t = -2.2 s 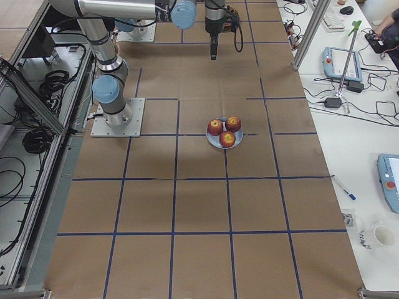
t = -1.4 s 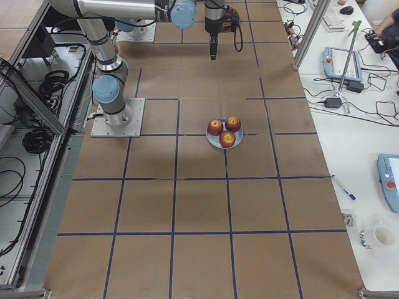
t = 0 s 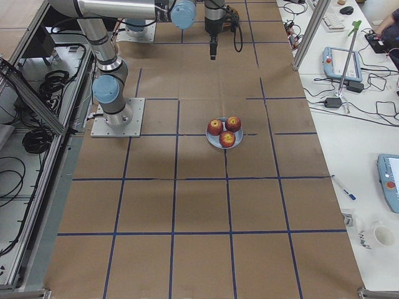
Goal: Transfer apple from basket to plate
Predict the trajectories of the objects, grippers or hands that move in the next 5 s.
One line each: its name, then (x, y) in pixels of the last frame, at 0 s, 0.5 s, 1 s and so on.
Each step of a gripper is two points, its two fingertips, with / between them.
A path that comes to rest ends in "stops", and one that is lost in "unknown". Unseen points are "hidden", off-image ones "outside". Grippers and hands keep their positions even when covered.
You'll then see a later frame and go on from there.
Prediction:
red-yellow apple: hidden hidden hidden hidden hidden hidden (222, 49) (222, 60) stops
robot's left gripper: outside/(219, 4) (226, 10)/(221, 15) (224, 17)/(220, 21) (223, 20)/(220, 24) (226, 16)/(224, 20) (226, 28)/(225, 32) (223, 50)/(222, 55) (222, 61)/(222, 66) (223, 58)/(222, 64) (223, 32)/(223, 40) outside/(215, 3)

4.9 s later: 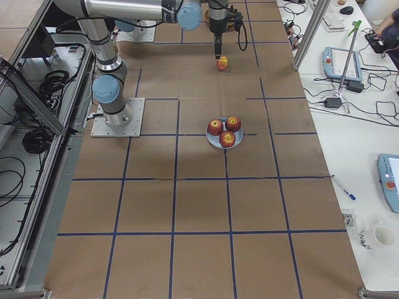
red-yellow apple: (222, 63) (222, 63) (222, 63) (222, 63) (222, 63) (225, 60) (228, 60) (228, 85) (229, 109) (228, 120) (228, 121)
robot's left gripper: (218, 1)/(217, 9) outside outside outside outside stops
robot's right gripper: (218, 47)/(217, 59) (222, 42)/(222, 54) (224, 47)/(223, 57) (225, 58)/(224, 67) (223, 61)/(223, 70) (225, 61)/(225, 67) (230, 58)/(230, 63) (230, 82)/(231, 89) (229, 110)/(231, 118) (226, 119)/(228, 128) (227, 119)/(229, 130)

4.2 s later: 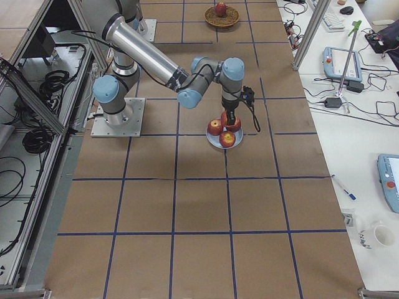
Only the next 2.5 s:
robot's right gripper: (228, 116)/(229, 125) (226, 120)/(228, 128) (229, 115)/(232, 129) (231, 92)/(234, 106) (217, 57)/(217, 71) (210, 46)/(209, 58)

